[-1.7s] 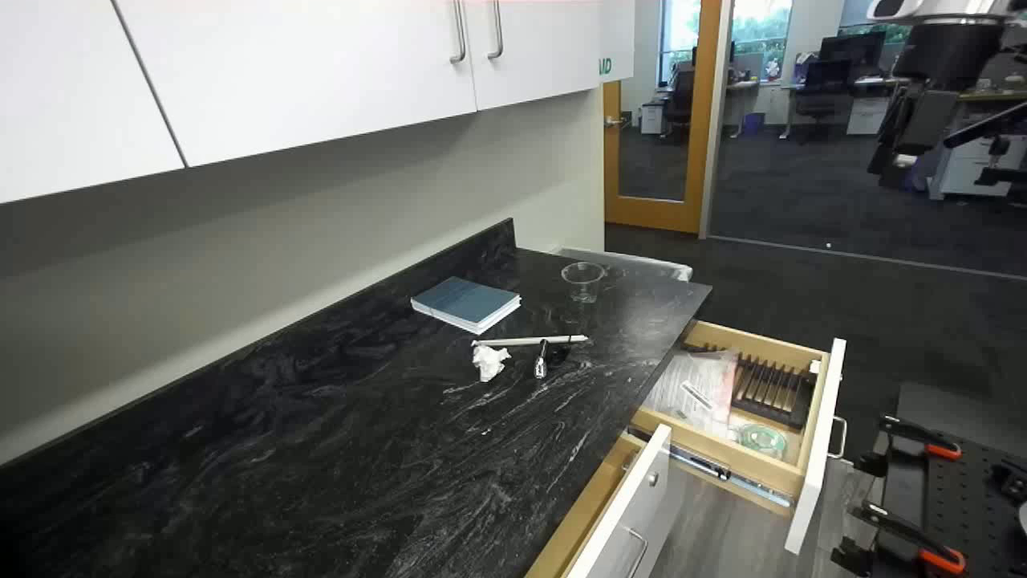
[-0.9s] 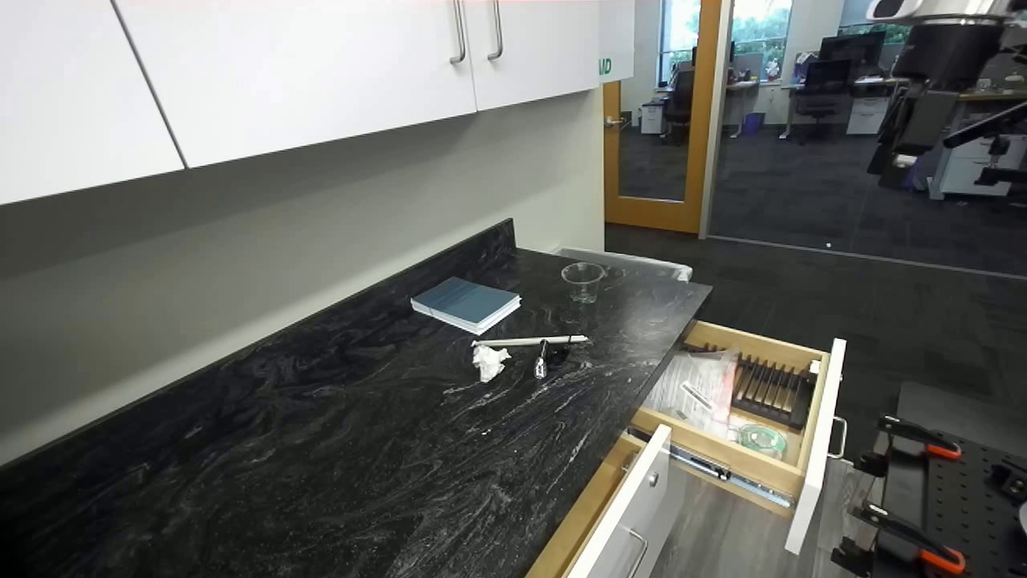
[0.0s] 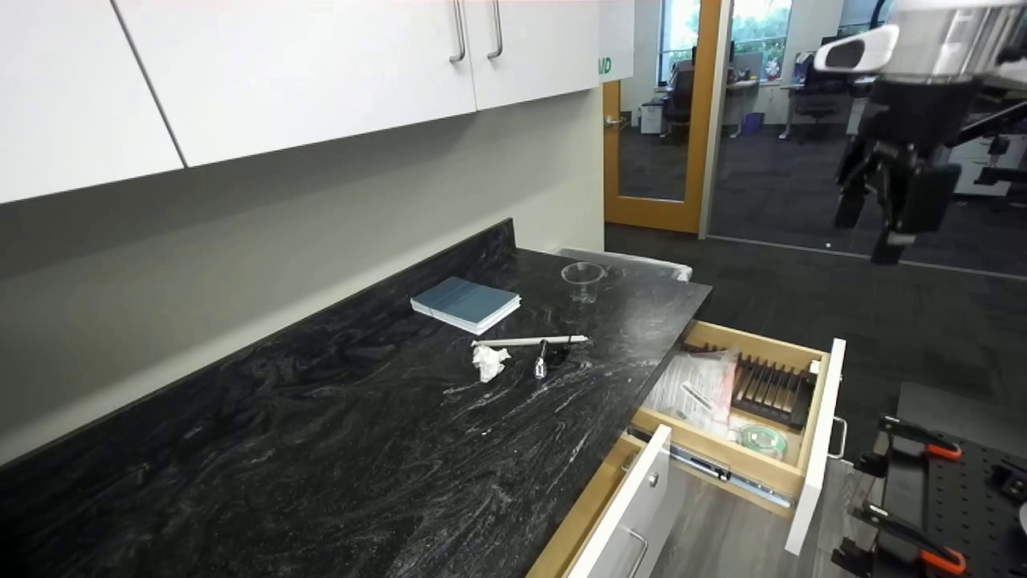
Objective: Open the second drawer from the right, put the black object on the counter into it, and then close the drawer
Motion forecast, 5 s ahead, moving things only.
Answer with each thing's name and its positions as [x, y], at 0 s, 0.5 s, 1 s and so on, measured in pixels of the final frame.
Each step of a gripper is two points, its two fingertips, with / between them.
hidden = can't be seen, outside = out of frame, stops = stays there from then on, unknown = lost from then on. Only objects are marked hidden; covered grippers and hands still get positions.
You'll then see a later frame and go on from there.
gripper: [840, 227]/[878, 260] [797, 370]/[853, 430] [793, 392]/[851, 455] [784, 492]/[872, 567] [743, 575]/outside [738, 571]/outside outside outside [663, 575]/outside outside [621, 569]/outside

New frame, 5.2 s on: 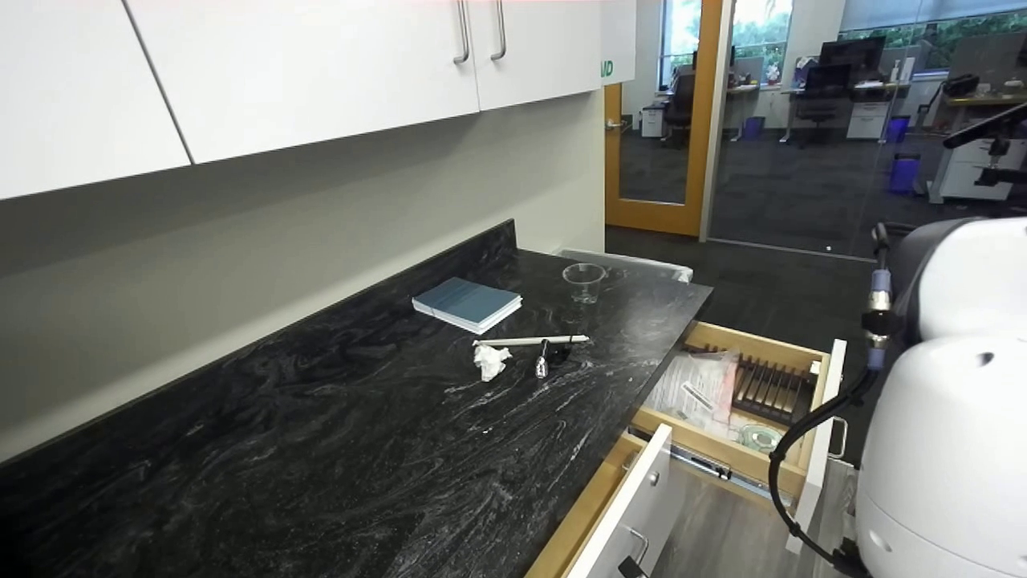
white-fronted wooden drawer with lock: [610, 517] [610, 517] [610, 517] [610, 517] [618, 519] [635, 524] [654, 529] [674, 533] stops
gripper: [625, 565]/outside [622, 571]/outside [619, 567]/outside [615, 576]/outside outside outside outside outside outside outside [772, 563]/outside

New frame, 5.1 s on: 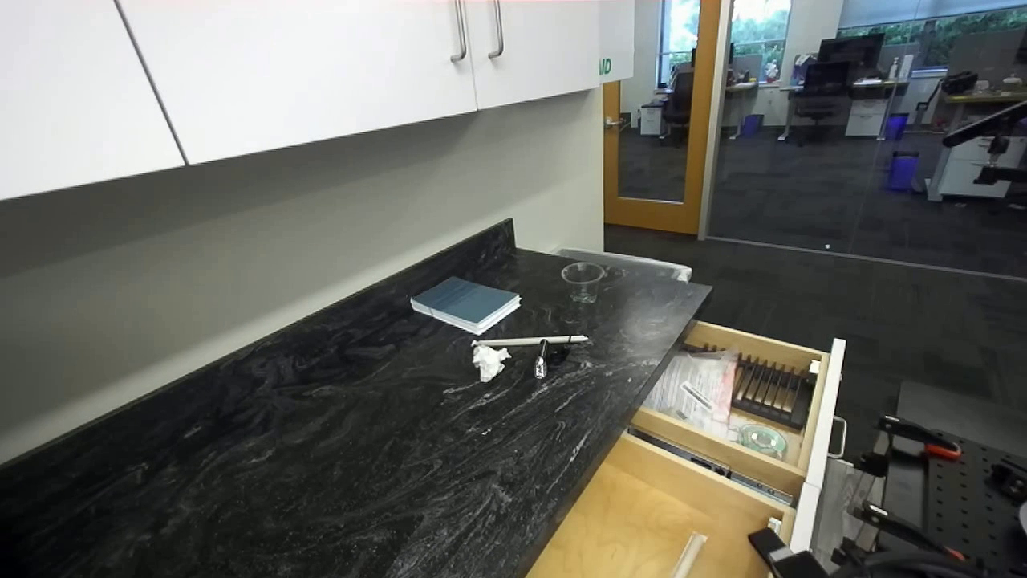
gripper: [760, 541]/outside [767, 535]/outside [751, 403]/[746, 484] [734, 335]/[718, 412] [726, 316]/[708, 390] [655, 231]/[649, 293] [635, 224]/[634, 281] [637, 237]/[619, 289] [628, 271]/[594, 312] [630, 286]/[588, 317] [597, 303]/[550, 312]

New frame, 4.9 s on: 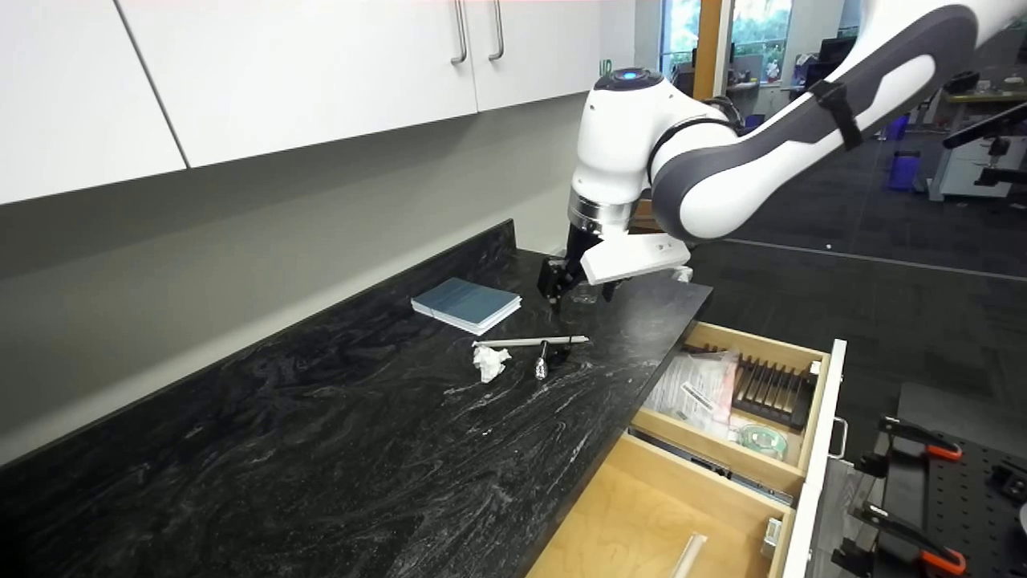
black clamp with silver tip: [550, 355] [550, 355] [550, 355] [550, 355] [550, 355] [550, 355] [550, 355] [547, 355] [555, 365] [582, 374] [628, 414]
gripper: [602, 297]/[555, 309] [589, 325]/[541, 329] [589, 327]/[539, 326] [577, 321]/[528, 315] [572, 341]/[525, 334] [571, 355]/[524, 350] [560, 365]/[527, 361] [548, 365]/[535, 364] [549, 377]/[535, 377] [598, 382]/[581, 384] [630, 421]/[613, 425]

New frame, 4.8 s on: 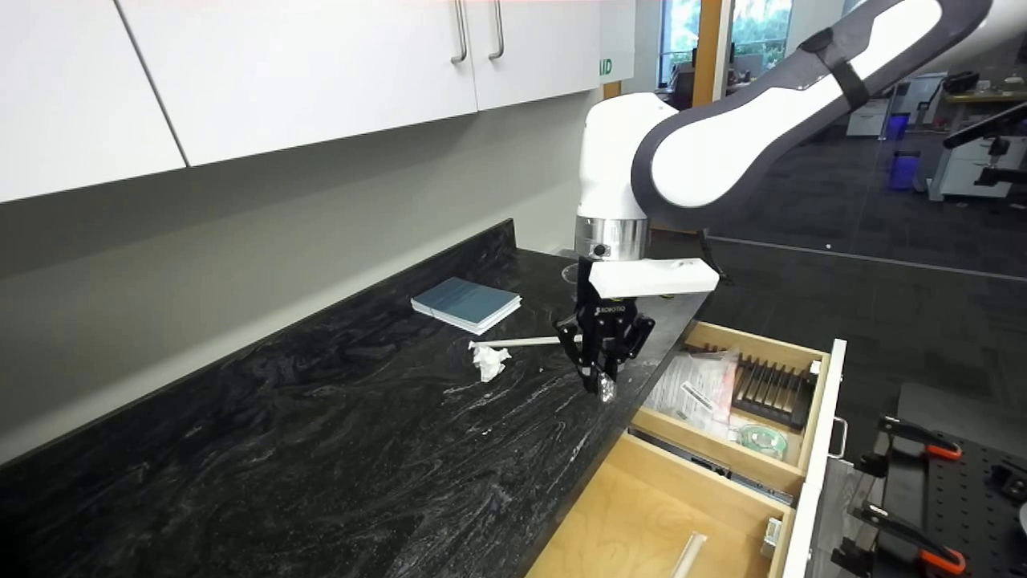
black clamp with silver tip: [599, 372] [668, 474] [677, 523] [668, 557] [658, 556] stops
gripper: [606, 386]/[589, 388] [700, 499]/[682, 507] [702, 540]/[688, 550] [685, 575]/outside outside [685, 573]/outside [748, 570]/outside outside outside outside outside

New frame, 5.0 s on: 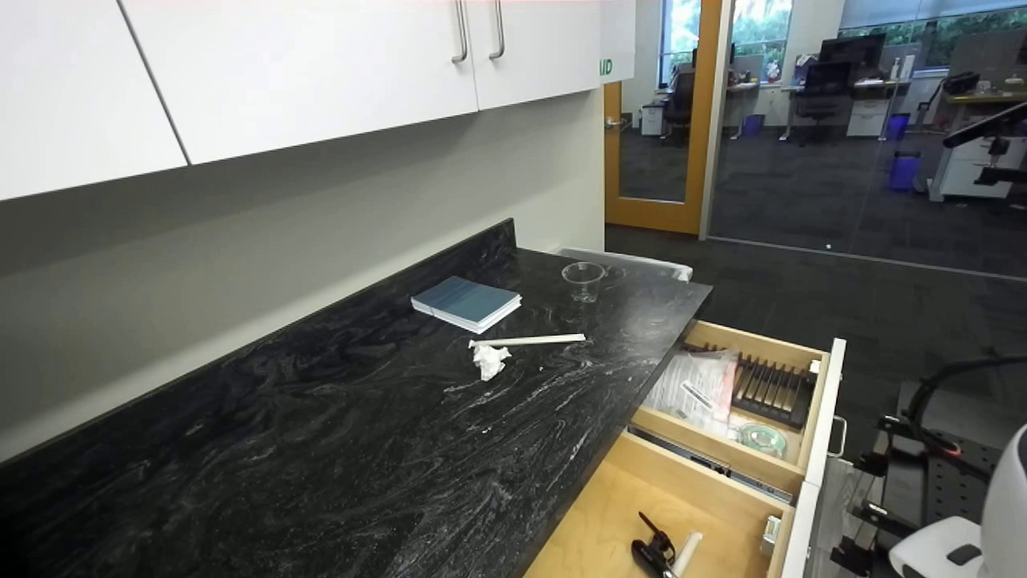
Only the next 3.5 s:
white-fronted wooden drawer with lock: [680, 535] [680, 535] [676, 534] [658, 530] [635, 524] [615, 519] [601, 515] [591, 511]
black clamp with silver tip: [656, 554] [656, 554] [653, 552] [635, 543] [605, 526] [575, 508] [562, 499] hidden
gripper: outside outside outside outside outside outside [637, 560]/[637, 560] [610, 536]/[609, 536]

